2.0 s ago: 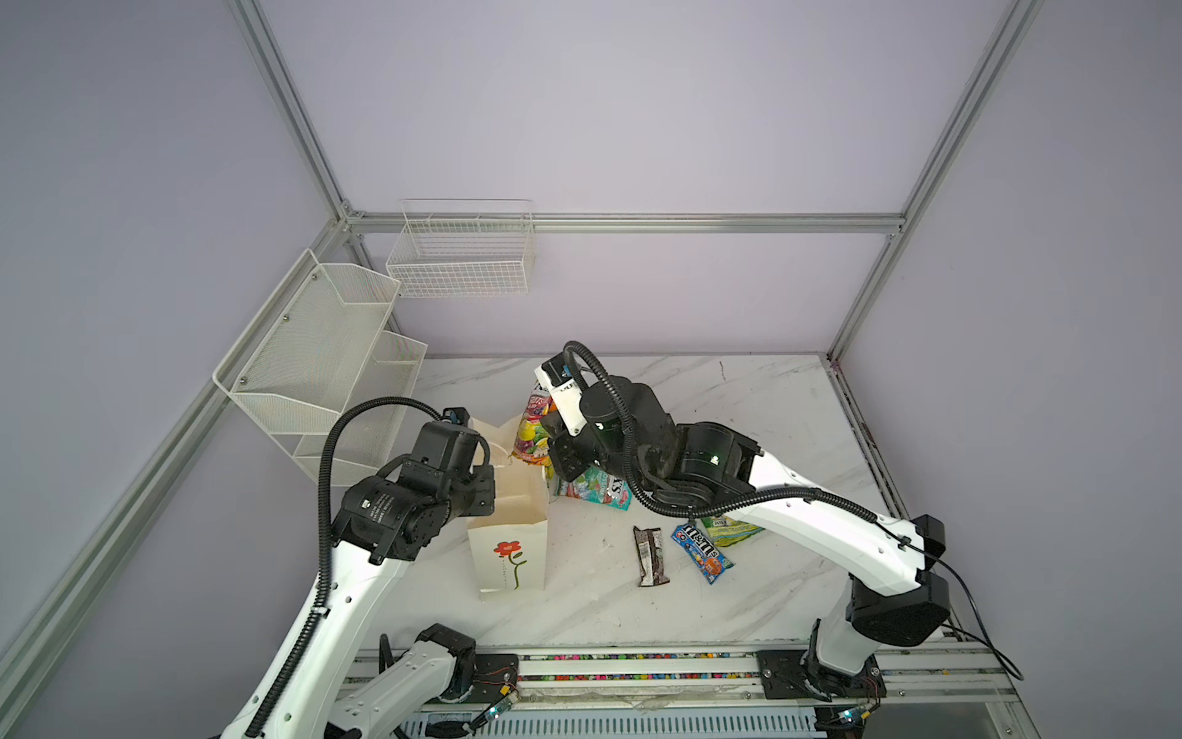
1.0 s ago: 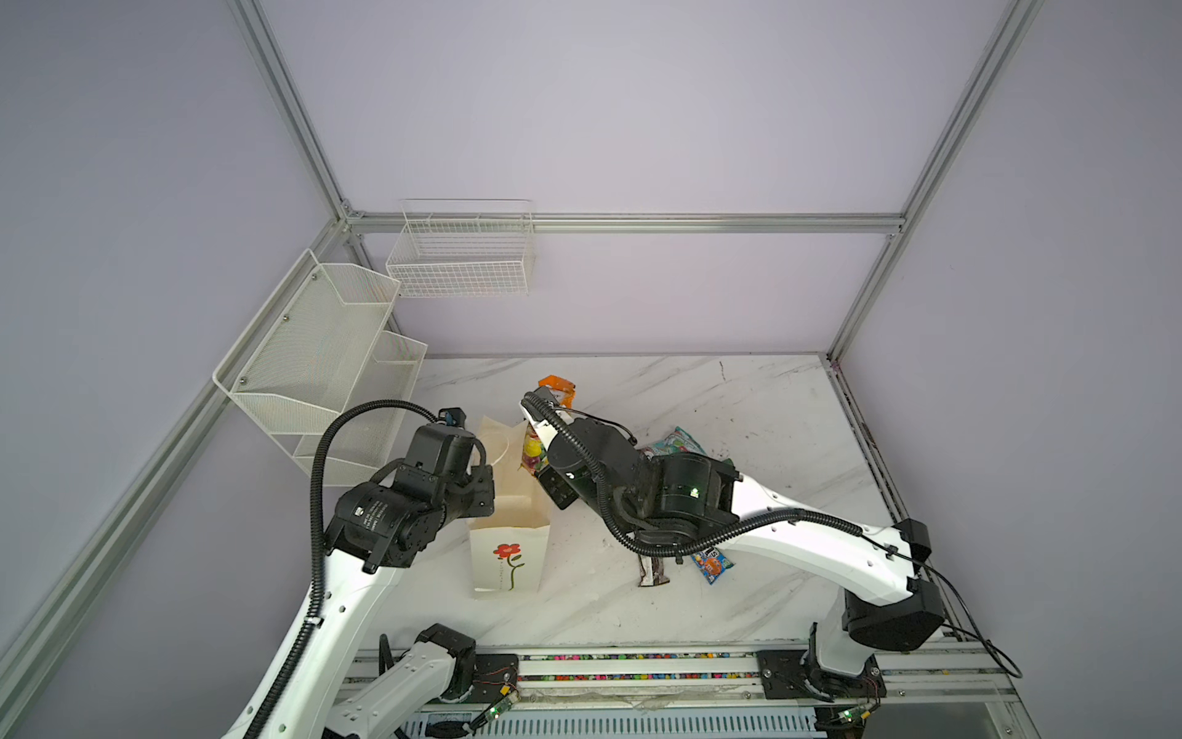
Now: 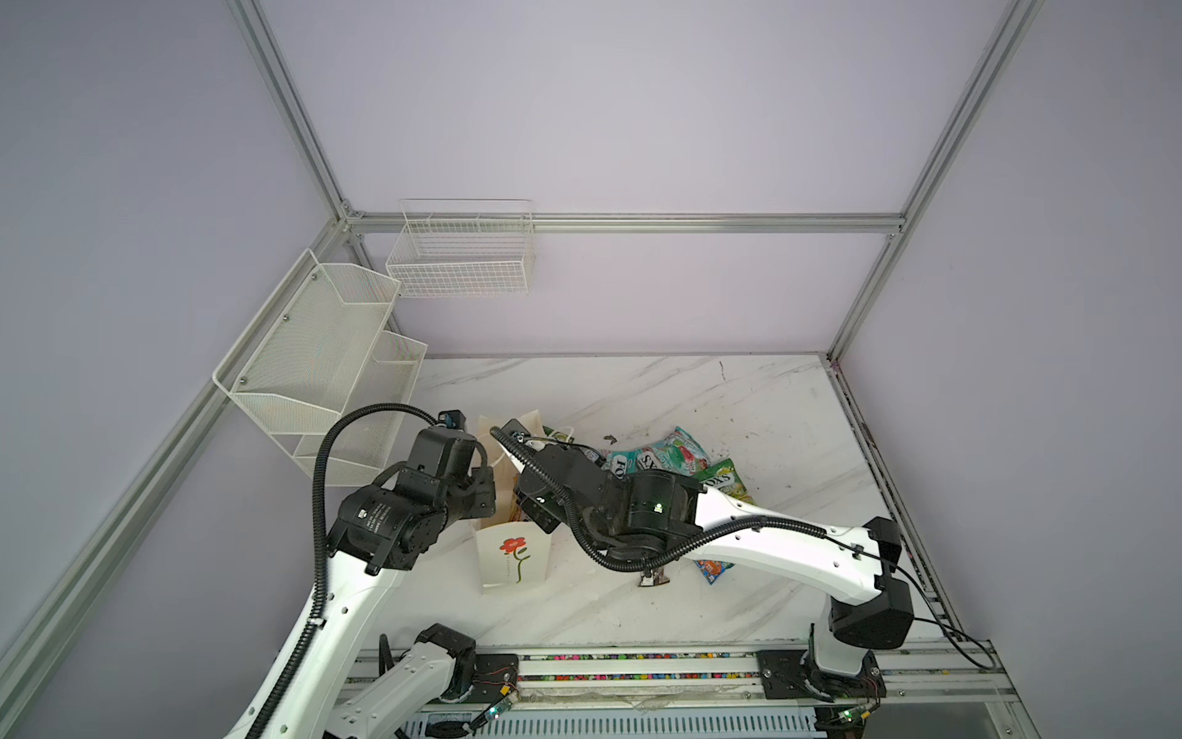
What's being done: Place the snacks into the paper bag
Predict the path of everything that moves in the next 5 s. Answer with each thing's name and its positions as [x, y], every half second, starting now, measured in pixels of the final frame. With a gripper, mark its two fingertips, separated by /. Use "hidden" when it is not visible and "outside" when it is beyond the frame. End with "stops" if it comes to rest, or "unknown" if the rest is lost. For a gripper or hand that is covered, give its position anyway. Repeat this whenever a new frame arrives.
white paper bag with red flower: [513, 501] [508, 506] [499, 506] stops
orange snack packet: hidden [515, 523] [504, 523] stops
robot's left gripper: [477, 484]/[478, 484] [467, 484]/[469, 484] [455, 484]/[457, 484] [444, 483]/[446, 483] [449, 483]/[450, 483] stops
robot's right gripper: [519, 478]/[539, 457] [546, 458]/[582, 430] [603, 416]/[635, 404] [566, 460]/[592, 454] [540, 490]/[562, 489] [527, 501]/[551, 501] [547, 467]/[572, 473] [534, 474]/[556, 480] [530, 479]/[548, 485] [538, 483]/[540, 484] [550, 467]/[551, 467]

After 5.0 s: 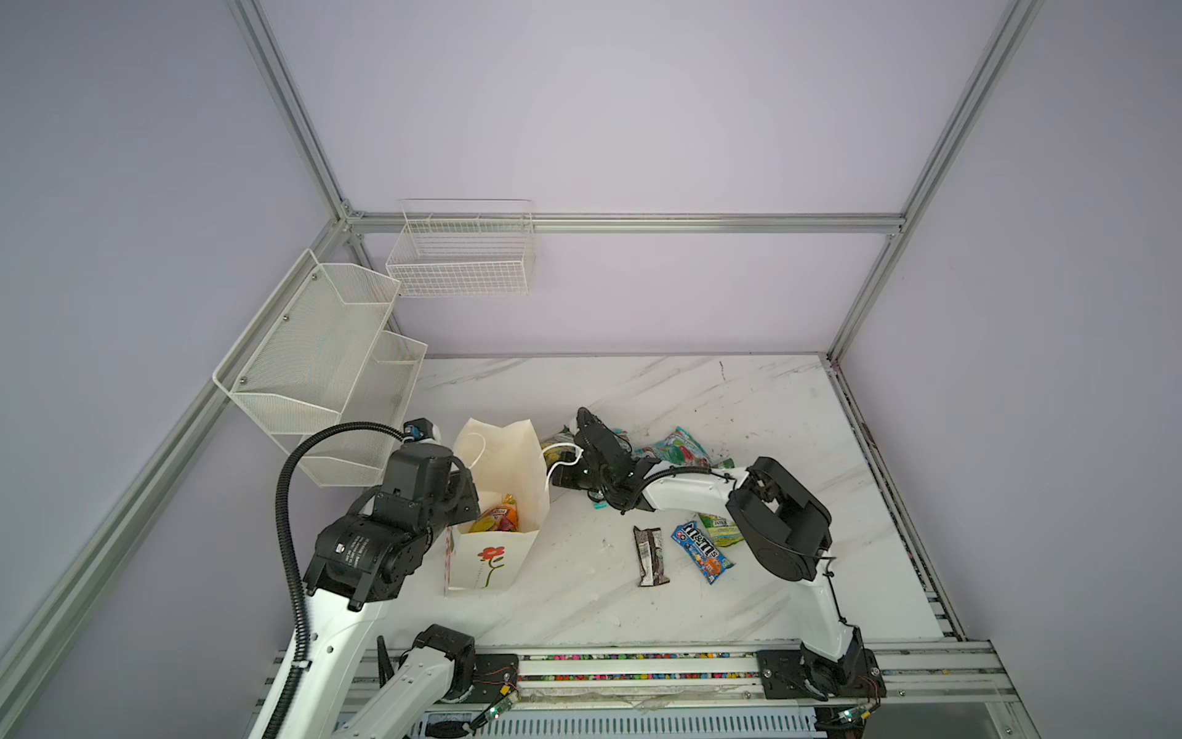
white paper bag with red flower: [497, 504] [504, 503] [520, 492] [539, 484] [558, 475] [560, 481] stops
orange snack packet: [497, 521] [504, 517] [521, 508] [537, 501] [554, 493] [558, 501] stops
green snack packet: [556, 456] [578, 442] [605, 423] [624, 412] [643, 401] [625, 388] [608, 387] [590, 416] [593, 425] [594, 428] [597, 435]
robot's left gripper: [457, 484]/[459, 484] [473, 476]/[474, 475] [496, 464]/[498, 464] [527, 459]/[529, 459] [528, 449]/[530, 449] [529, 457]/[531, 457] stops
robot's right gripper: [550, 467]/[551, 467] [572, 427]/[574, 427] [620, 394]/[622, 394] [649, 392]/[651, 392] [644, 391]/[646, 390] [634, 367]/[636, 367] [617, 368]/[617, 369] [595, 397]/[595, 398] [599, 401]/[599, 402] stops

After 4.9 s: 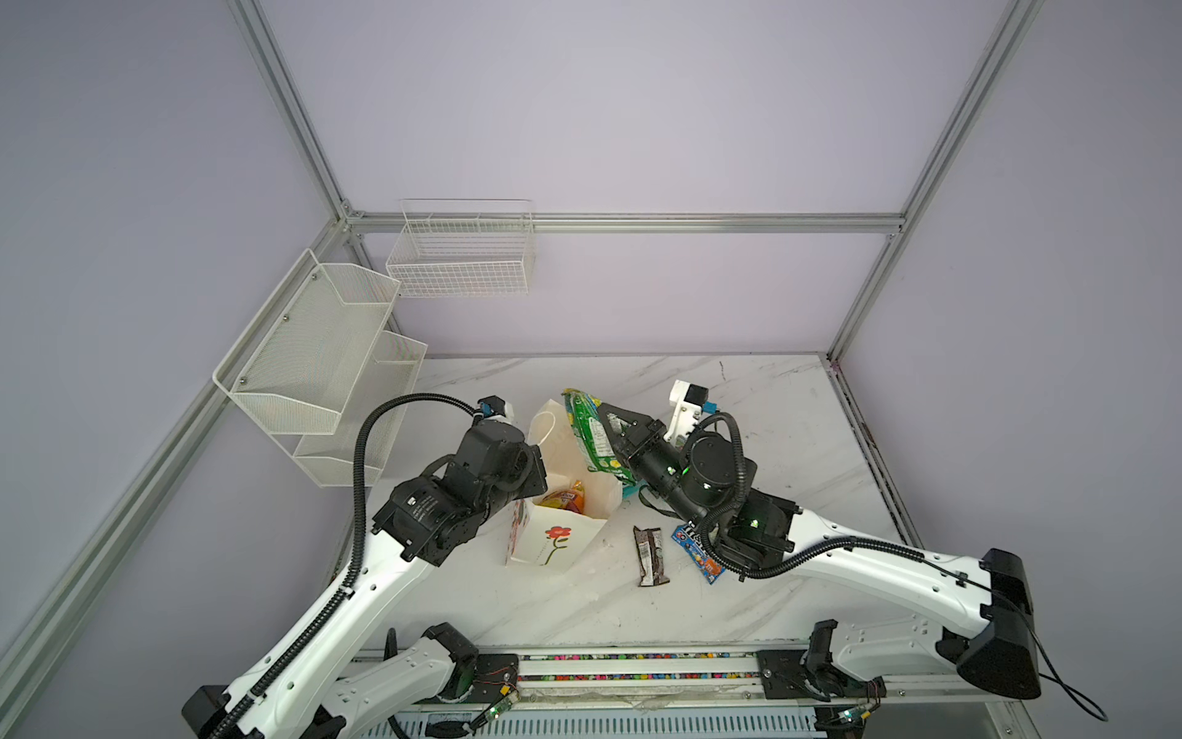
green snack packet: [597, 434] [598, 441] [594, 447] [592, 450] [587, 453] [587, 460] [580, 482] stops
robot's right gripper: [599, 408]/[600, 409] [600, 415]/[601, 415] [591, 421]/[592, 422] [590, 424]/[590, 425] [587, 427]/[587, 428] [576, 428]/[583, 435] [571, 419]/[582, 428] [585, 409]/[604, 417] [620, 406]/[654, 412] [632, 410]/[679, 417] [664, 397]/[711, 409]

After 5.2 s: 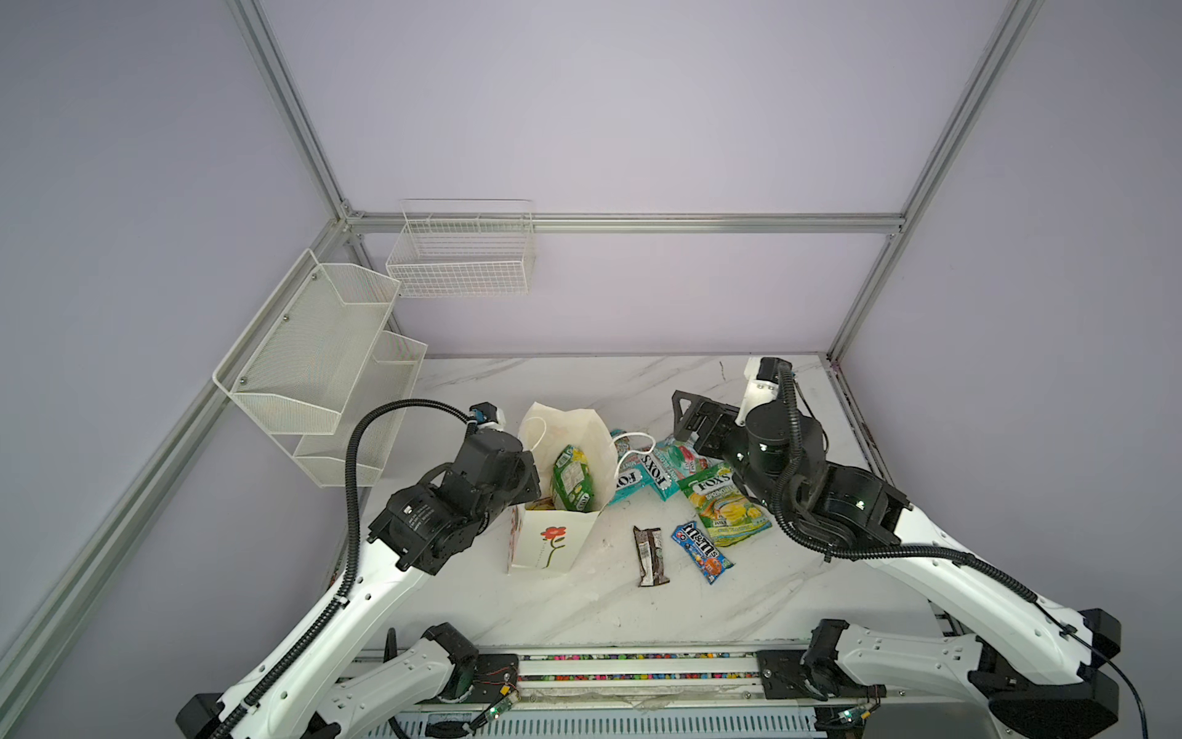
robot's right gripper: [676, 394]/[723, 408] [689, 410]/[735, 424] [685, 441]/[730, 453] [672, 479]/[714, 484] [656, 502]/[696, 503] [639, 533]/[676, 529] [634, 533]/[669, 530] [629, 535]/[665, 532] [630, 549]/[664, 544] [633, 553]/[659, 549] [634, 552]/[651, 549]

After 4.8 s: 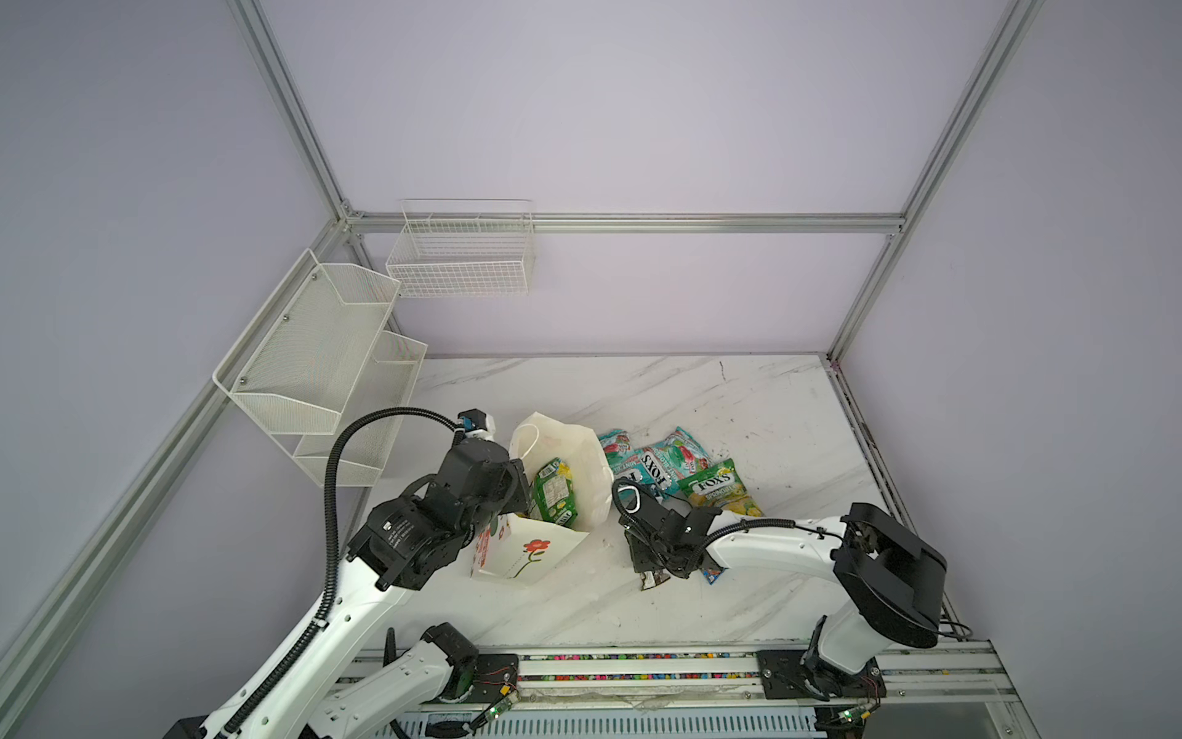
brown chocolate bar: [648, 558] [645, 556] [645, 547] [648, 535] [657, 524] [667, 513] [676, 499] [681, 481] [682, 462] [678, 447] [670, 436]
robot's right gripper: [633, 553]/[655, 549] [636, 550]/[646, 548] [637, 540]/[643, 539] [642, 527]/[647, 526] [648, 512]/[654, 512] [656, 508]/[662, 508] [673, 495]/[679, 495] [677, 477]/[683, 477] [677, 458]/[683, 458] [676, 443]/[681, 442] [665, 431]/[670, 430]

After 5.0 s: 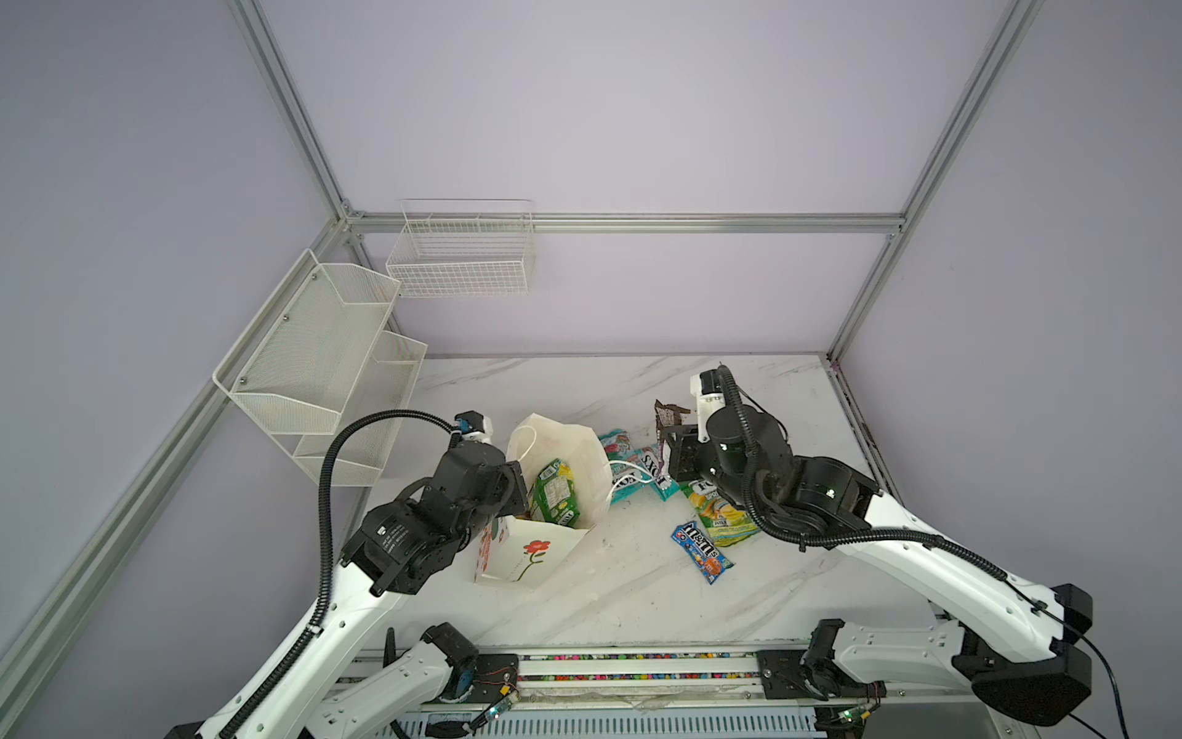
brown chocolate bar: [670, 436] [650, 430] [631, 436] [612, 441] [594, 446] [582, 452] [574, 481] stops
robot's right gripper: [665, 431]/[670, 430] [645, 425]/[649, 424] [624, 426]/[629, 425] [604, 435]/[609, 433] [587, 443]/[593, 441] [574, 446]/[583, 443] [561, 453]/[578, 448] [560, 451]/[585, 444] [571, 451]/[600, 443] [587, 453]/[621, 445] [613, 444]/[651, 438]

